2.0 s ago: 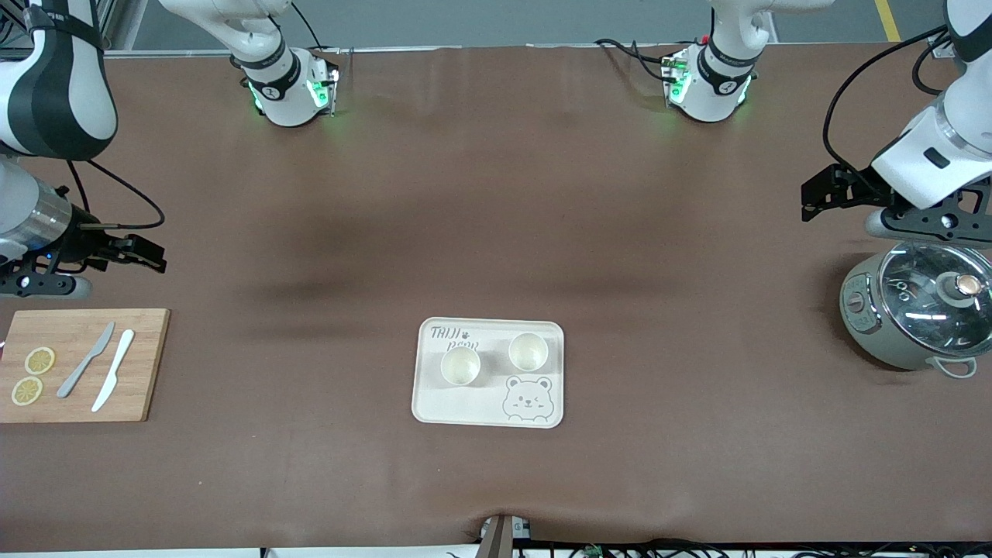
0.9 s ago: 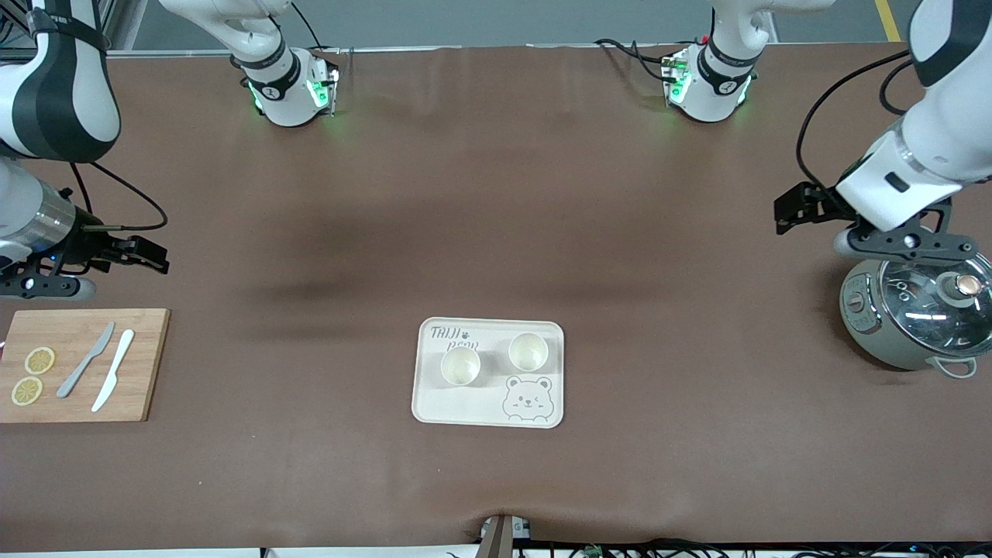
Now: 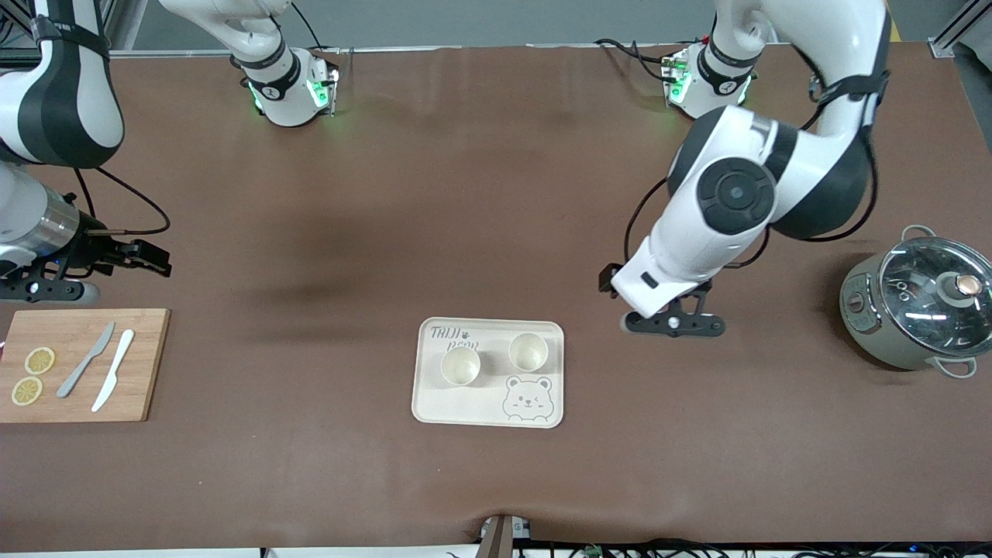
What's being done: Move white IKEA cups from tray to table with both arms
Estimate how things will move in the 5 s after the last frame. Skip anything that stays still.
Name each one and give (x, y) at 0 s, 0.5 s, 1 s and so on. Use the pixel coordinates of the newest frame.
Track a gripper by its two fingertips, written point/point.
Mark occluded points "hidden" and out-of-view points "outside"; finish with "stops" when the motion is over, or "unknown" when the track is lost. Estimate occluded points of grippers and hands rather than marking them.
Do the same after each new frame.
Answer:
white cup: (529, 352) (529, 352) (529, 352) (529, 352) (529, 352) (529, 352) (529, 351) (544, 341) (586, 320) (633, 295) (698, 258)
robot's left gripper: (615, 293)/(670, 296) (577, 318)/(627, 322) (543, 332)/(590, 337) (529, 350)/(573, 356) (530, 357)/(573, 363) (529, 358)/(571, 364) (542, 361)/(556, 363) (545, 362)/(547, 362) (571, 343)/(573, 344) (653, 300)/(655, 300) (721, 257)/(724, 258)
robot's right gripper: (115, 271)/(168, 272) (115, 271)/(168, 272) (115, 271)/(168, 272) (116, 271)/(169, 272) (118, 273)/(170, 274) (119, 275)/(172, 276) (153, 276)/(205, 281) (225, 291)/(272, 301) (299, 308)/(345, 321) (349, 332)/(392, 346) (383, 341)/(425, 354)

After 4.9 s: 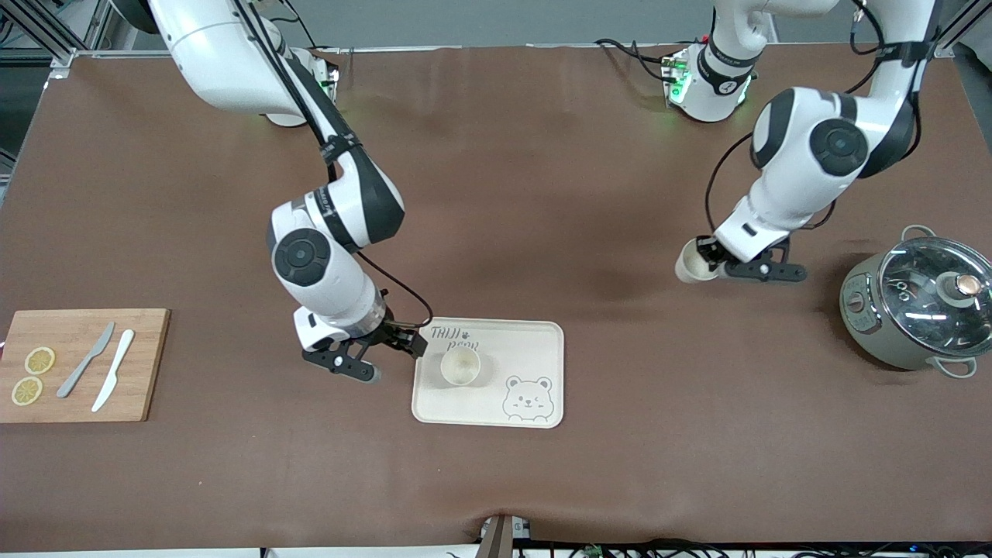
white cup: (696, 260) (703, 251) (710, 242) (703, 248) (697, 253) stops
white cup: (460, 366) (460, 366) (460, 366) (460, 366) (460, 366) (459, 366) (455, 365) (451, 365) (445, 366) (427, 366) (375, 363)
robot's left gripper: (712, 267)/(714, 267) (727, 250)/(729, 251) (722, 250)/(725, 250) (714, 262)/(716, 262) (711, 263)/(713, 263) (704, 262)/(706, 262) (691, 260)/(710, 262) (684, 258)/(723, 263) (685, 254)/(725, 259) (699, 245)/(741, 250) (728, 250)/(774, 252)
robot's right gripper: (375, 340)/(417, 353) (398, 344)/(439, 357) (409, 351)/(449, 363) (417, 355)/(457, 367) (424, 357)/(462, 368) (427, 359)/(462, 368) (438, 364)/(451, 368) (443, 366)/(445, 367) (441, 369)/(443, 369) (420, 370)/(422, 371) (378, 365)/(380, 366)

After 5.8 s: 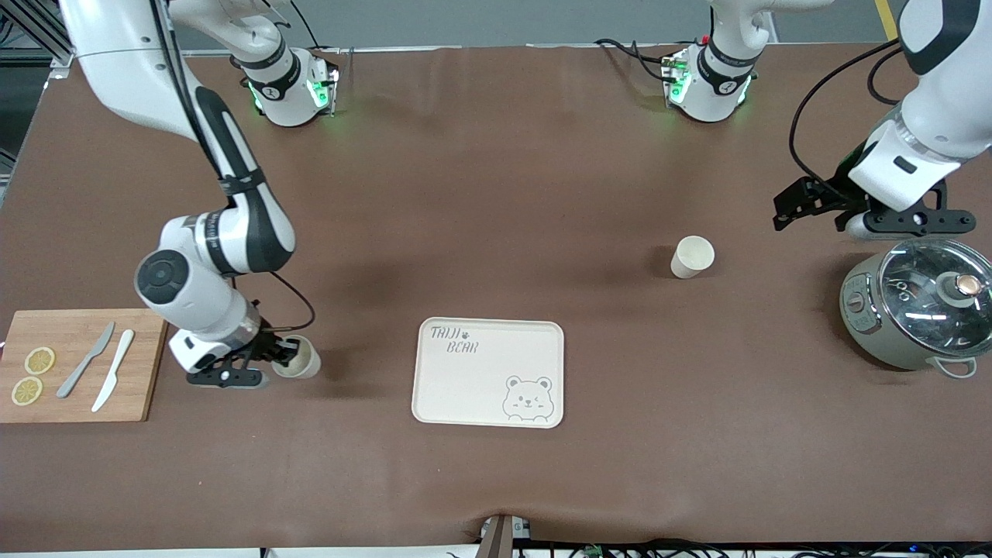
white cup: (296, 358) (248, 356) (245, 360) stops
robot's left gripper: (777, 226)/(834, 226) (825, 208)/(891, 210) (836, 204)/(904, 207) (847, 212)/(916, 217) (842, 214)/(911, 223) (844, 208)/(911, 217) (845, 209)/(913, 217) (853, 211)/(923, 218) stops
robot's right gripper: (286, 362)/(288, 362) (232, 362)/(234, 362) (237, 367)/(239, 367) (241, 370)/(243, 370) (229, 372)/(252, 368) (210, 374)/(250, 364) (147, 357)/(194, 346) (133, 325)/(187, 322) (127, 326)/(182, 324) (84, 327)/(140, 322) (86, 327)/(142, 322)

